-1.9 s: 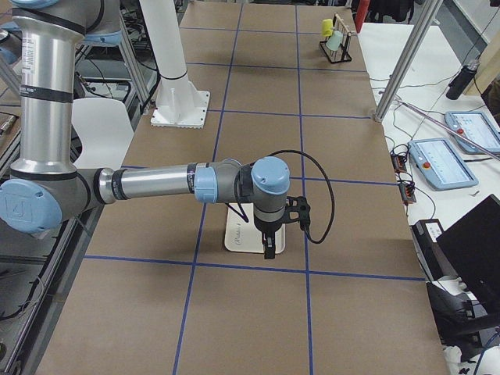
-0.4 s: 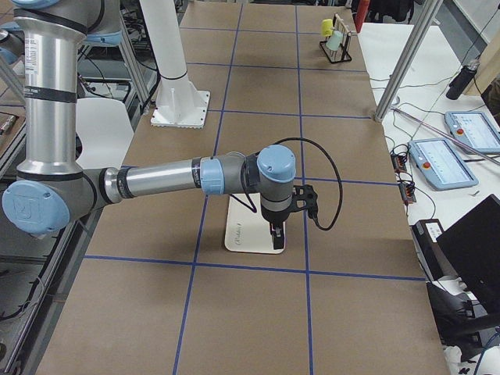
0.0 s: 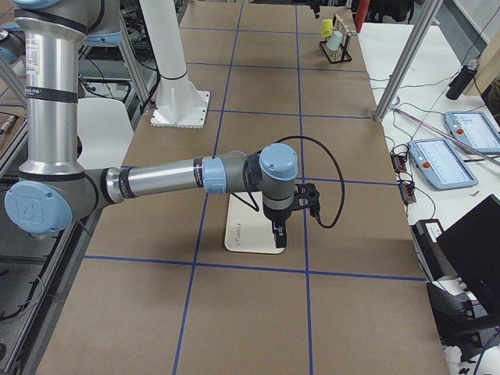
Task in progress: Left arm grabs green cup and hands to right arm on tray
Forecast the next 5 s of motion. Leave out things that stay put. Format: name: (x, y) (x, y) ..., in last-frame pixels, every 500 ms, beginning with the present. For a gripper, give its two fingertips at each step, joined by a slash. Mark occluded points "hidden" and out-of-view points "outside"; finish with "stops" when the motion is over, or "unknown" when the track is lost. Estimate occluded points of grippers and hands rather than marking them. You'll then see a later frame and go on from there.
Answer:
light green cup: (334, 41) (334, 41) (334, 41) (334, 41) (334, 41) (334, 41) (334, 41) (334, 41) (335, 40) (336, 35) (338, 31)
robot's left gripper: (312, 11)/(317, 20) (330, 27)/(336, 35) (333, 31)/(339, 39) (333, 32)/(339, 40) (334, 33)/(340, 41) (333, 35)/(339, 42) (333, 36)/(337, 43) (334, 34)/(338, 41) (334, 33)/(339, 40) (334, 34)/(339, 40) (337, 30)/(341, 36)
robot's right gripper: (275, 218)/(280, 244) (278, 216)/(283, 242) (279, 215)/(284, 241) (281, 213)/(286, 240) (281, 213)/(286, 240) (281, 213)/(286, 239) (281, 211)/(286, 238) stops

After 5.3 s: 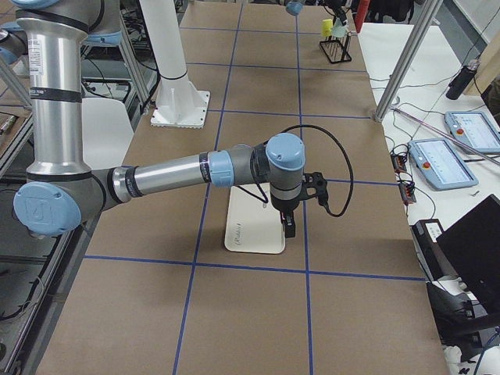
light green cup: (339, 28) hidden hidden hidden hidden (309, 18) (306, 20) (302, 24) (297, 27) (289, 32) (279, 39)
robot's left gripper: (339, 20)/(343, 25) outside outside outside (306, 21)/(315, 14) (303, 20)/(313, 8) (301, 26)/(311, 13) (295, 31)/(305, 20) (292, 32)/(303, 21) (282, 40)/(293, 29) (274, 44)/(285, 34)
robot's right gripper: (283, 208)/(288, 234) (290, 203)/(297, 229) (325, 180)/(330, 205) (341, 139)/(340, 163) (333, 95)/(327, 120) (318, 73)/(313, 98) (303, 45)/(300, 71) (285, 23)/(285, 49) (281, 20)/(281, 45) stops

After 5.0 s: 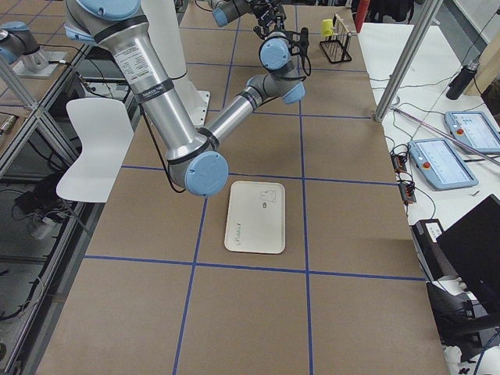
robot's left gripper: (274, 44)/(284, 34) (269, 47)/(280, 37) (268, 46)/(279, 36) (268, 47)/(279, 36) (267, 46)/(278, 36) (267, 46)/(278, 36) (266, 47)/(278, 36) (264, 46)/(279, 31) (263, 48)/(278, 33) (265, 55)/(274, 44) (278, 48)/(283, 45)
robot's right gripper: (280, 23)/(280, 46) (281, 24)/(280, 45) (279, 25)/(279, 45) (279, 25)/(278, 44) (279, 27)/(278, 42) (278, 30)/(278, 41) (278, 34)/(278, 37) (278, 36)/(278, 37) (290, 43)/(290, 44) (319, 80)/(319, 81) (329, 124)/(329, 125)

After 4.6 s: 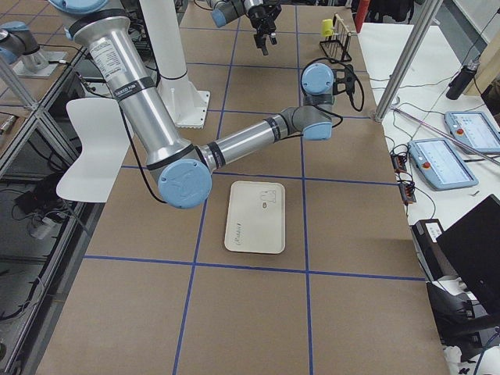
light green cup: hidden hidden (326, 181) (305, 201) (285, 205) (265, 209) (259, 210) (255, 211) (252, 210) stops
robot's left gripper: (267, 56)/(275, 46) (281, 44)/(285, 43) (287, 24)/(290, 28) (289, 11)/(290, 17) (289, 6)/(290, 12) (289, 6)/(290, 12) (289, 6)/(290, 12) (289, 7)/(290, 13) (289, 5)/(290, 11) outside/(284, 1) outside
robot's right gripper: (323, 89)/(323, 90) (330, 133)/(330, 134) (328, 176)/(328, 177) (299, 191)/(300, 191) (270, 196)/(270, 197) (260, 199)/(260, 200) (256, 200)/(256, 201) (256, 195)/(260, 202) (268, 182)/(277, 201) (279, 188)/(285, 209) (278, 197)/(282, 220)

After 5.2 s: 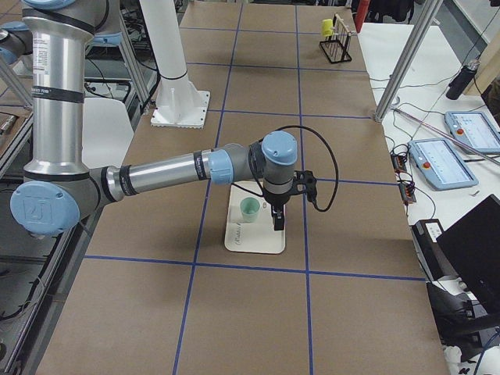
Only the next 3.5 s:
robot's right gripper: (274, 203)/(277, 228) (265, 219)/(267, 246) (264, 222)/(265, 249) stops

